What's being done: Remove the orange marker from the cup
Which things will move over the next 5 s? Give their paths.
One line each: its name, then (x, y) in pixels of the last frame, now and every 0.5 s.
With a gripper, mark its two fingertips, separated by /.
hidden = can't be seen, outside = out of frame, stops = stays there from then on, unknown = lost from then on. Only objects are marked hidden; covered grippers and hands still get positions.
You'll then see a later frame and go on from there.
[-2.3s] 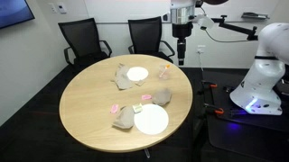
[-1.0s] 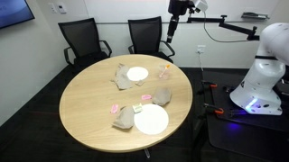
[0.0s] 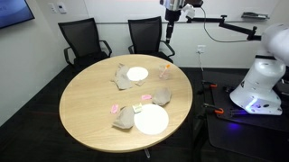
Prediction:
orange marker: (164, 71) (164, 71) (164, 71) (164, 71) (164, 71) (164, 71) (164, 71) (165, 71) (164, 70) (164, 68) (161, 60)
gripper: (168, 36)/(167, 43) (168, 46)/(168, 53) (167, 54)/(167, 61) (166, 60)/(166, 64) (164, 61)/(164, 65) (164, 64)/(165, 68) (165, 66)/(166, 70) (165, 67)/(166, 70) (164, 67)/(165, 68) (164, 65)/(164, 66) (167, 56)/(168, 58)

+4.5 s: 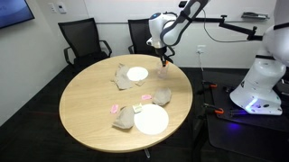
orange marker: (163, 68) (161, 59) (158, 51) (154, 43) (145, 51) (142, 62) (139, 69) (134, 75) (126, 81) (124, 91) (126, 97)
gripper: (164, 64)/(164, 66) (167, 55)/(168, 57) (165, 42)/(166, 43) (157, 40)/(156, 42) (148, 48)/(147, 50) (145, 59)/(144, 61) (143, 70)/(143, 72) (137, 70)/(136, 72) (128, 80)/(127, 82) (126, 89)/(125, 91) (128, 94)/(127, 97)

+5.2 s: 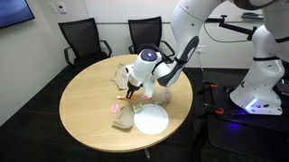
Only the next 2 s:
gripper: (128, 95)/(127, 97) (129, 92)/(126, 100) (130, 85)/(125, 96) (138, 78)/(133, 89) (144, 72)/(139, 83)

